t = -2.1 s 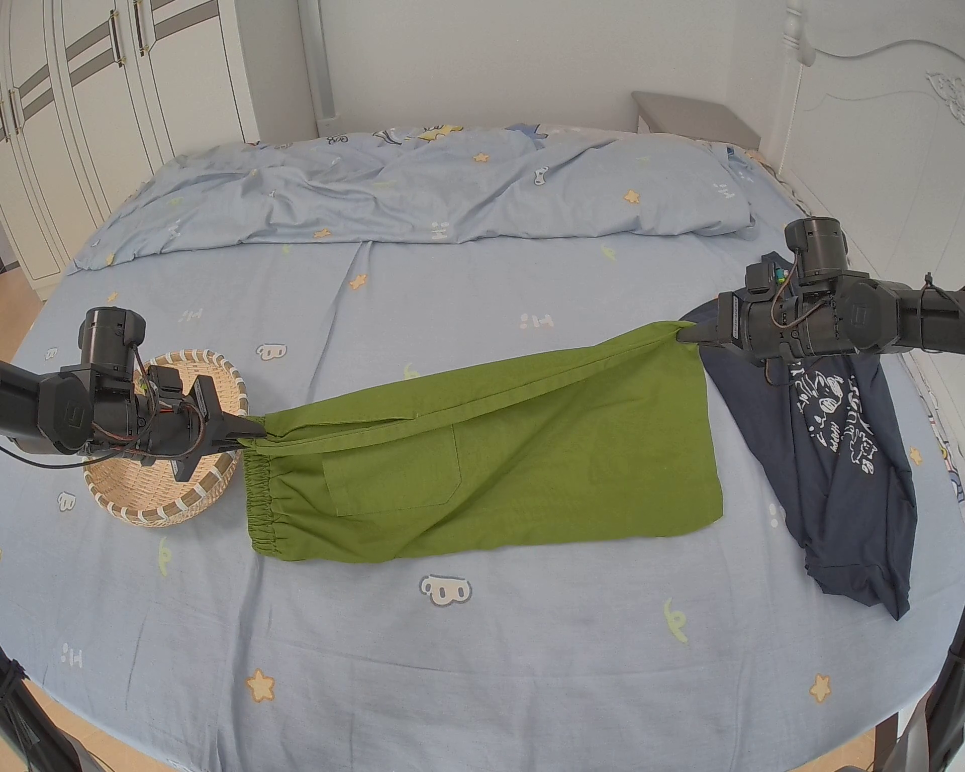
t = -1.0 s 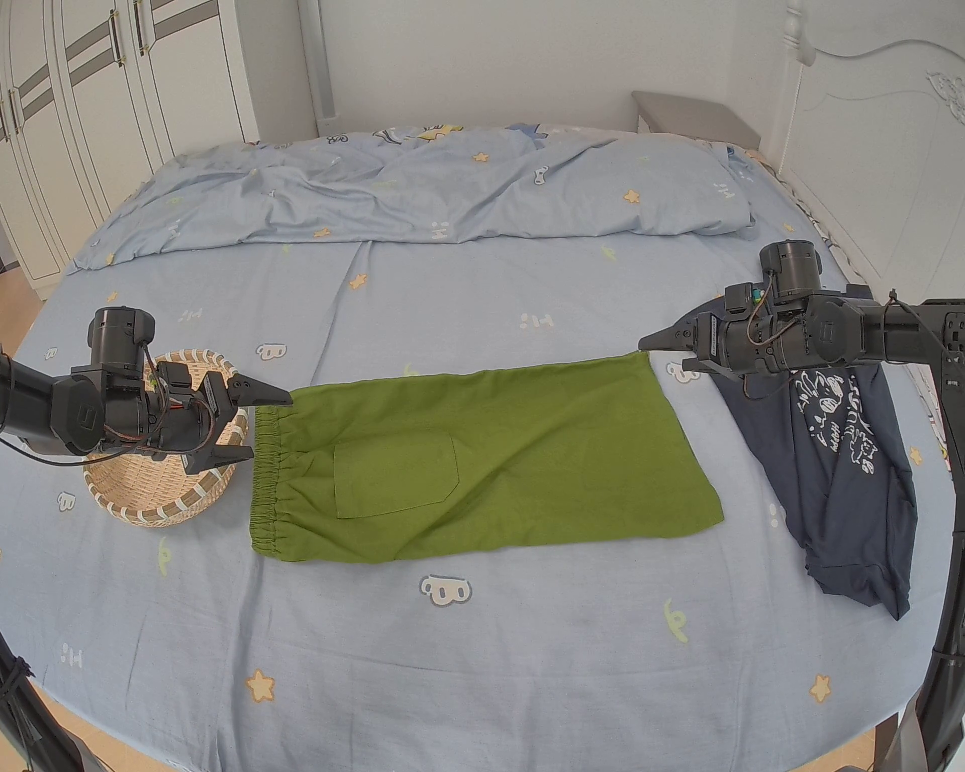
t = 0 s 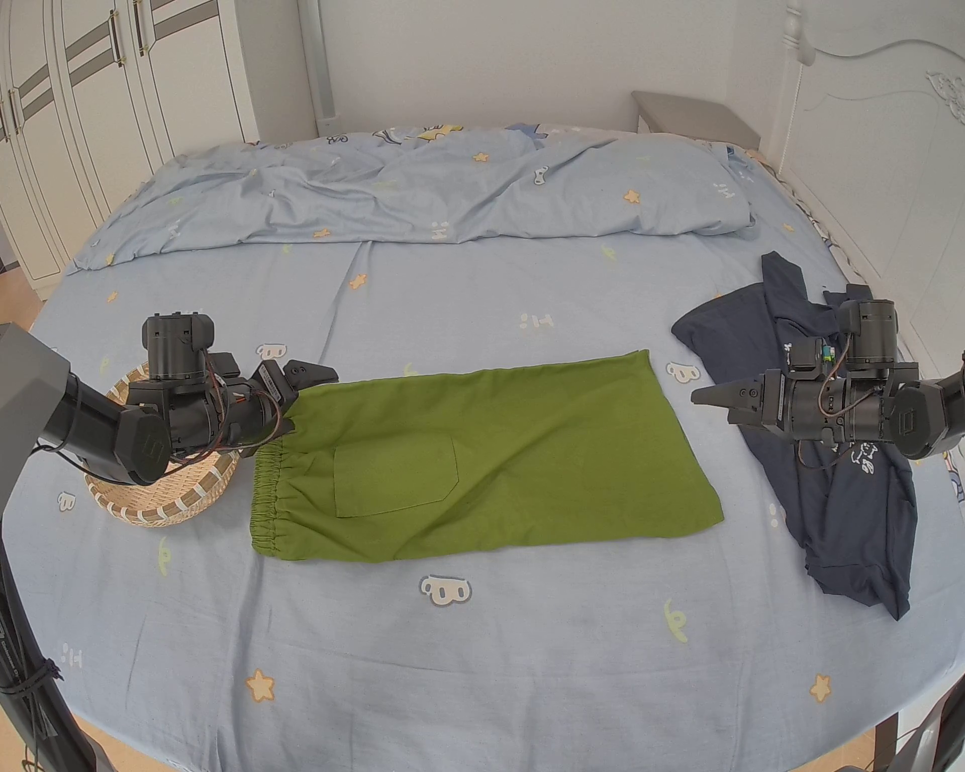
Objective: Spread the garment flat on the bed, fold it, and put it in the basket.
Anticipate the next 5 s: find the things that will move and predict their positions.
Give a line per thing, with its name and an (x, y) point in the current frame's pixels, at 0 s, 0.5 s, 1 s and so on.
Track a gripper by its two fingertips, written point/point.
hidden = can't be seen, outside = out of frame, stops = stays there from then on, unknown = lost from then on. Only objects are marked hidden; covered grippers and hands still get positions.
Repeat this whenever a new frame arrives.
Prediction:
robot's left gripper: (288, 420)/(328, 373) (290, 438)/(332, 392) (253, 510)/(298, 477) (246, 501)/(288, 469) (261, 508)/(304, 477) (262, 510)/(305, 481) (275, 516)/(319, 489) (289, 496)/(295, 493) stops
robot's right gripper: (689, 400)/(724, 418) (697, 397)/(732, 416) (699, 402)/(732, 420) (696, 408)/(730, 424) (696, 408)/(729, 425) (695, 409)/(728, 425) (695, 411)/(728, 426) (695, 410)/(728, 426) (679, 442)/(714, 455) (661, 479)/(697, 490) (651, 481)/(685, 490)

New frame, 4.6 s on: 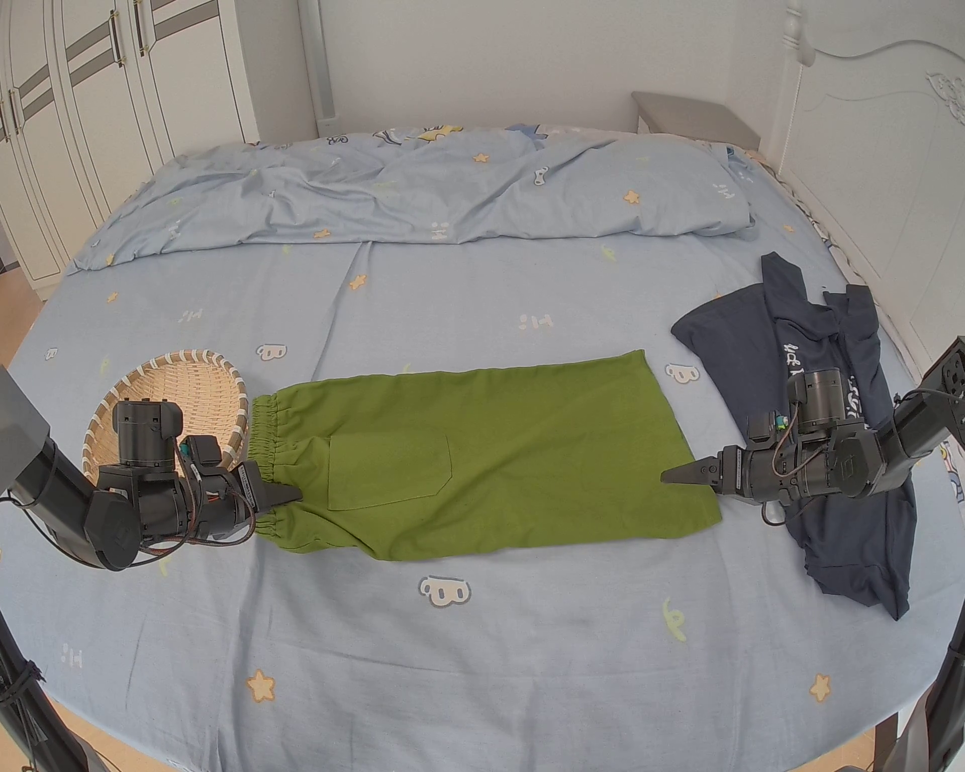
green shorts: (484, 455) (486, 456) (487, 457) (492, 494) (498, 531) (488, 576) (474, 606) (442, 614) (409, 615) (430, 606) (460, 612)
robot's left gripper: (288, 492)/(294, 488) (289, 492)/(295, 488) (288, 494)/(294, 490) (283, 522)/(290, 518) (276, 570)/(284, 568) (254, 622)/(261, 621) (247, 624)/(254, 624) (202, 625)/(210, 625) (164, 581)/(173, 584) (201, 550)/(211, 556) (302, 573)/(315, 582)
robot's right gripper: (658, 481)/(695, 491) (655, 482)/(680, 489) (671, 483)/(674, 484) (692, 491)/(695, 492) (712, 552)/(715, 553) (711, 633)/(714, 633) (696, 659)/(725, 653) (697, 628)/(733, 623) (675, 583)/(710, 582) (682, 570)/(716, 571) (687, 564)/(721, 567)

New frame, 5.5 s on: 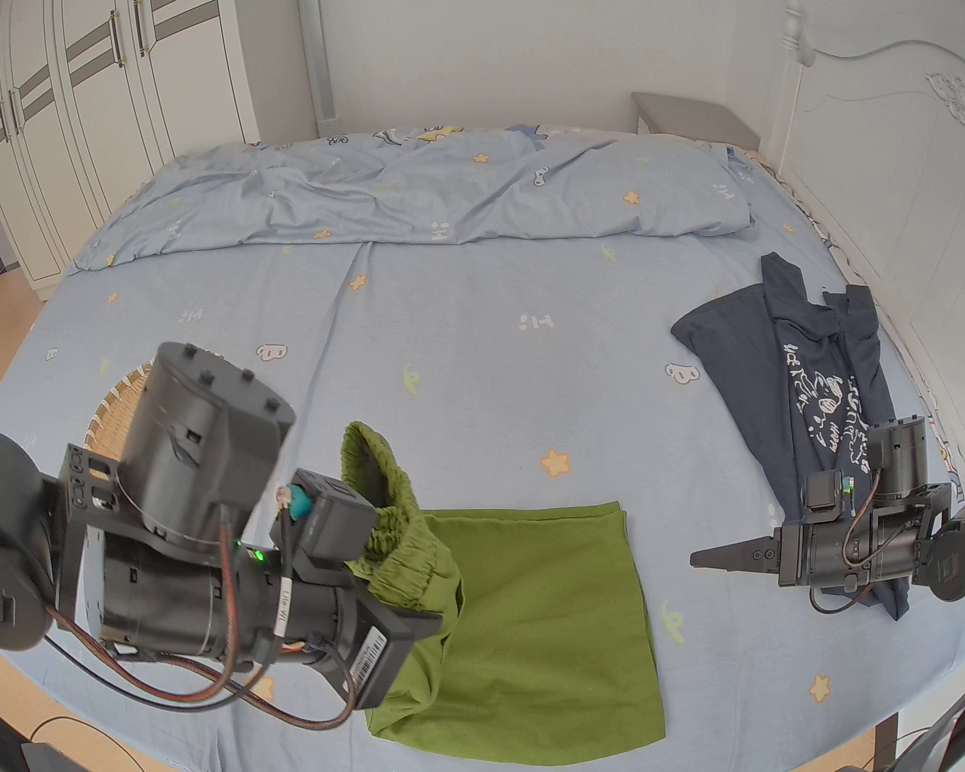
green shorts: (502, 618) (518, 618) (529, 621) (531, 625) (531, 627) (531, 627) (531, 627) (531, 627) (507, 614) (468, 592) (428, 570)
robot's left gripper: (421, 600)/(435, 612) (519, 612)/(533, 624) (548, 618)/(561, 630) (569, 557)/(663, 631) (580, 501)/(682, 537) (382, 583)/(446, 573) (397, 606)/(455, 597) (433, 610)/(487, 598) (451, 610)/(467, 606) (430, 551)/(434, 548) (393, 518)/(396, 514)
robot's right gripper: (688, 562)/(722, 564) (694, 550)/(727, 555) (696, 547)/(729, 552) (699, 545)/(732, 551) (706, 536)/(738, 543) (714, 533)/(741, 535) (724, 530)/(747, 528) stops

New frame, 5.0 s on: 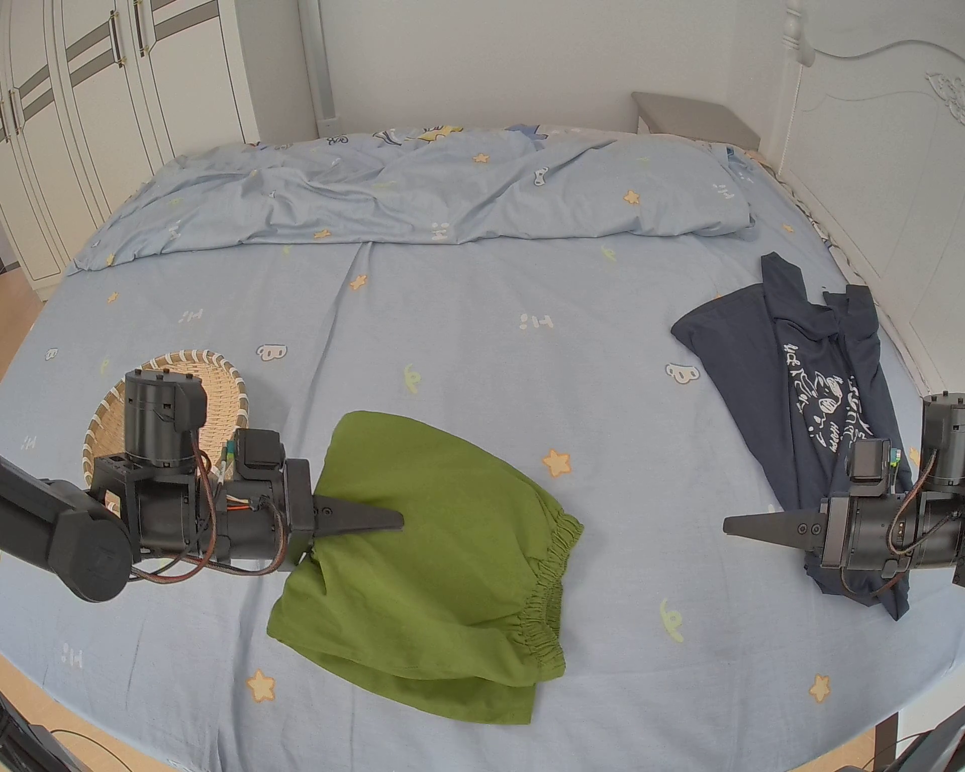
green shorts: (428, 570) (413, 552) (418, 556) (424, 568) (401, 467) (336, 403) (294, 380) (286, 417) (285, 442) stops
robot's left gripper: (393, 518)/(396, 514) (380, 494)/(384, 490) (385, 503)/(388, 500) (400, 519)/(405, 518) (394, 423)/(399, 425) (301, 280)/(305, 280) (239, 302)/(243, 302) (213, 384)/(217, 383) (214, 417)/(218, 416) (220, 441)/(225, 441) (194, 448)/(253, 447)

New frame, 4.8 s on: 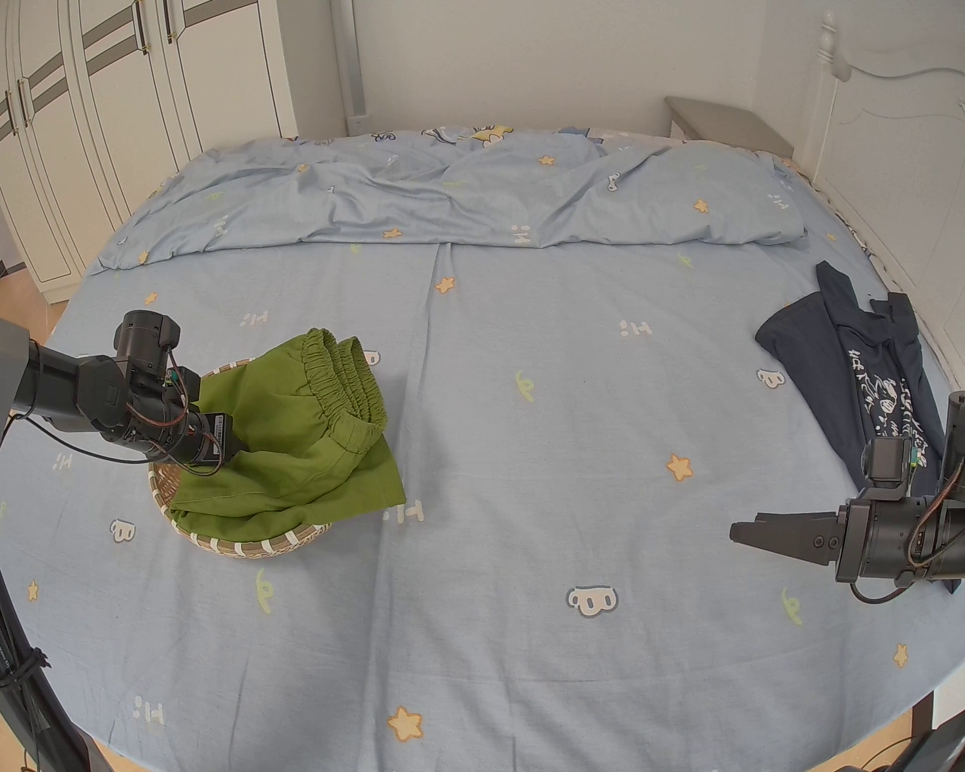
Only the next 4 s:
robot's left gripper: (214, 449)/(242, 448) (161, 423)/(224, 420) (97, 396)/(164, 392) outside/(48, 511) (42, 678)/(98, 708) (38, 647)/(102, 685) (44, 647)/(111, 685) stops
robot's right gripper: (728, 534)/(751, 523) (729, 534)/(752, 523) (758, 576)/(776, 540) (840, 676)/(846, 615) (878, 752)/(891, 677) (897, 672)/(930, 641) (916, 639)/(963, 620) (896, 653)/(949, 616) (910, 644)/(961, 611)

